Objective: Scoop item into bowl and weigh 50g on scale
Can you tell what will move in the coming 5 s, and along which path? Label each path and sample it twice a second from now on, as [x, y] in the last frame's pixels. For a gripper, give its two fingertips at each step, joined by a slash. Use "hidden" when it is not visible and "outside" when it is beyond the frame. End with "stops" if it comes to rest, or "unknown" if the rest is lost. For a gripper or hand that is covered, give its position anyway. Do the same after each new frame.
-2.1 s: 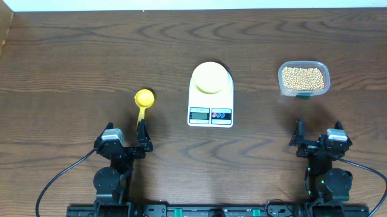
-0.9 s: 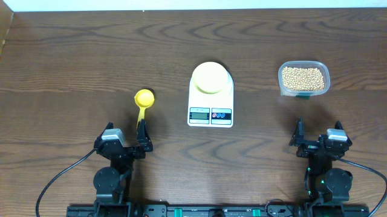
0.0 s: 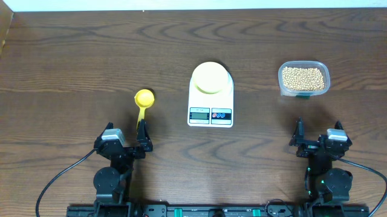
robot's left gripper: [113, 124]/[143, 121] [113, 124]/[143, 121] [113, 124]/[143, 121] [113, 125]/[143, 122] [110, 126]/[140, 122] [108, 115]/[139, 111] [109, 109]/[140, 105] [110, 110]/[141, 106] [111, 108]/[142, 105] [108, 103]/[141, 101] [105, 90]/[139, 90]

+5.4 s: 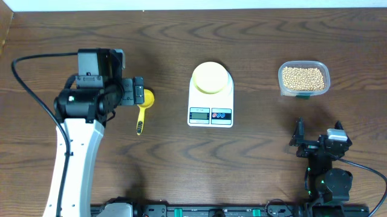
robot's left gripper: [106, 86]/[139, 86] [96, 87]/[129, 85] [100, 83]/[131, 81] [106, 88]/[135, 87] [108, 90]/[137, 88] [113, 95]/[140, 94] [115, 94]/[141, 93] [117, 91]/[142, 93] [121, 91]/[146, 95] [123, 95]/[147, 99] [123, 95]/[147, 98]

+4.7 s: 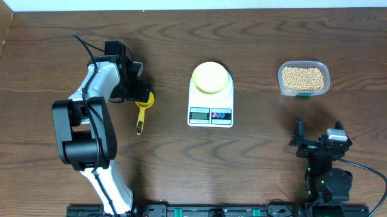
yellow measuring scoop: [143, 107] [143, 107] [143, 107] [143, 107] [143, 106] [143, 106] [143, 106] [143, 107] [142, 103] [141, 95] [142, 93]
robot's left gripper: [123, 95]/[147, 98] [123, 95]/[147, 98] [124, 98]/[148, 101] [124, 97]/[148, 101] [129, 98]/[143, 100] [134, 98]/[139, 99] [135, 98]/[137, 99] [136, 99]/[136, 99] [133, 94]/[134, 94] [129, 87]/[130, 87] [129, 91]/[130, 90]

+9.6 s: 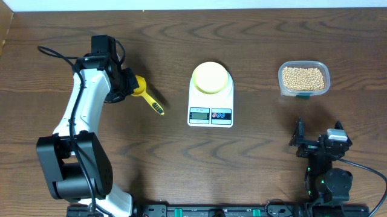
yellow measuring scoop: [142, 92] [139, 88] [137, 83] [138, 84] [139, 86] [143, 88] [146, 89] [148, 88] stops
robot's left gripper: [129, 91]/[130, 90] [129, 90]/[130, 89] [121, 82]/[122, 81] [122, 87]/[123, 87] [123, 93]/[123, 92] [123, 95]/[124, 94] [130, 94]/[131, 93] [133, 93]/[134, 92] stops
robot's right gripper: [299, 119]/[334, 122] [299, 119]/[334, 122] [299, 119]/[334, 122] [299, 119]/[334, 122] [299, 119]/[334, 122] [298, 118]/[333, 121] [295, 115]/[323, 114] [302, 116]/[319, 111] [298, 110]/[310, 109] [270, 81]/[282, 83] [258, 79]/[268, 85]

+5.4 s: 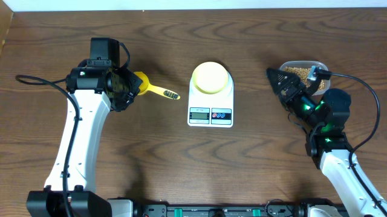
yellow measuring scoop: [149, 86] [152, 82] [155, 68] [165, 71] [171, 70] [180, 68] [184, 68] [190, 68] [194, 69] stops
robot's left gripper: [133, 92]/[134, 91] [137, 88]/[137, 87] [139, 74]/[140, 73] [154, 77]/[155, 76] [157, 76]/[158, 75] [168, 72]/[169, 71] [169, 71]/[170, 70] [177, 71]/[177, 71] [178, 71]/[179, 70] stops
robot's right gripper: [268, 70]/[274, 83] [241, 72]/[243, 89] [240, 69]/[241, 85] [238, 68]/[243, 77] [231, 65]/[240, 72] [215, 66]/[225, 70] [205, 72]/[215, 74] [204, 71]/[213, 72] [207, 70]/[212, 71] stops

